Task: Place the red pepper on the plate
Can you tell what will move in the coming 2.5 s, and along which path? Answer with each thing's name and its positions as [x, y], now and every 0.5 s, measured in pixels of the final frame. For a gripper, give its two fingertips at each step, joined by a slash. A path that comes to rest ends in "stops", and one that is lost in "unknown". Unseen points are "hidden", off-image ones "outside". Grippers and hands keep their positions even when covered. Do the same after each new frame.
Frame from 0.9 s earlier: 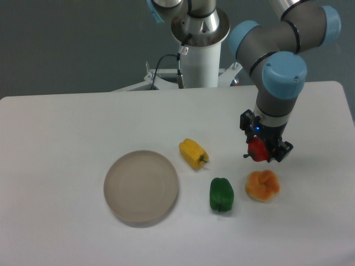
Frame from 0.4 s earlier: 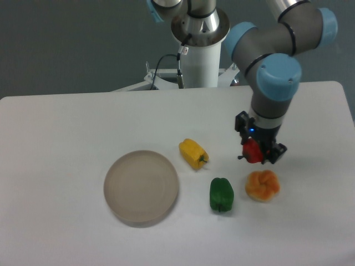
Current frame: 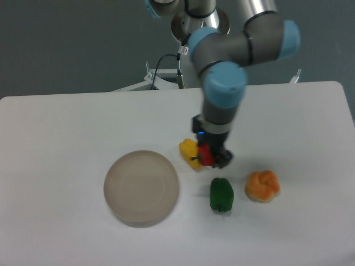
red pepper: [207, 154] [148, 158] [136, 178] [140, 178] stops
gripper: [211, 161]/[204, 152] [144, 163]/[138, 153] [135, 189]/[124, 166] [160, 189]/[144, 165] [227, 164]/[207, 140] [269, 151]/[250, 126]

